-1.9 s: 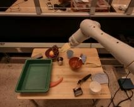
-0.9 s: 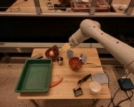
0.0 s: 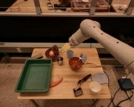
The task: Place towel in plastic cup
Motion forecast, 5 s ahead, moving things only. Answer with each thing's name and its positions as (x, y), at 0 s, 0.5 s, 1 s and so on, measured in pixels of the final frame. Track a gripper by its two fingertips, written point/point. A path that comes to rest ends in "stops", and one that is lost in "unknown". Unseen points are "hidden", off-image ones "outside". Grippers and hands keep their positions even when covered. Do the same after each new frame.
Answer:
robot's right gripper: (70, 46)/(62, 53) (70, 46)/(62, 53) (79, 49)/(70, 55) (93, 54)/(82, 59) (101, 62)/(89, 66) (104, 64)/(91, 67) (104, 64)/(91, 67) (110, 66)/(97, 68) (112, 68)/(99, 70) (113, 74)/(100, 76) (112, 74)/(99, 76)

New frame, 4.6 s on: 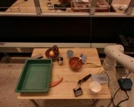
blue-gray towel: (100, 78) (100, 78) (100, 78) (100, 78) (100, 79) (100, 79) (100, 79) (100, 79) (102, 79) (101, 76) (101, 73)
robot's right gripper: (112, 74)/(99, 76) (112, 74)/(99, 75) (111, 75)/(98, 76) (110, 74)/(98, 76) (108, 74)/(96, 77) (106, 74)/(95, 77) (106, 75)/(95, 78) (104, 76)/(96, 78) (101, 76)/(100, 77) (100, 76)/(99, 76) (100, 69)/(99, 69)

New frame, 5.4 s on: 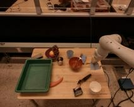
blue-gray towel: (95, 66) (90, 64) (89, 63) (85, 54) (80, 50) (75, 47) (72, 49) (71, 50) (70, 51) stops
robot's right gripper: (94, 62)/(93, 63) (89, 60)/(88, 61) (88, 60)/(87, 60) (85, 50)/(84, 50) (80, 44)/(79, 44) (75, 44)/(75, 44) (72, 45)/(71, 46) (71, 46)/(70, 46) (70, 46)/(69, 47) (70, 47)/(69, 47) (69, 47)/(69, 48)

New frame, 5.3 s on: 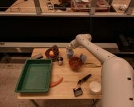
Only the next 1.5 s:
blue-gray towel: (70, 52) (70, 52) (70, 52) (72, 53)
robot's right gripper: (69, 48)/(69, 48) (72, 47)/(66, 50) (74, 47)/(64, 51) (74, 46)/(65, 50)

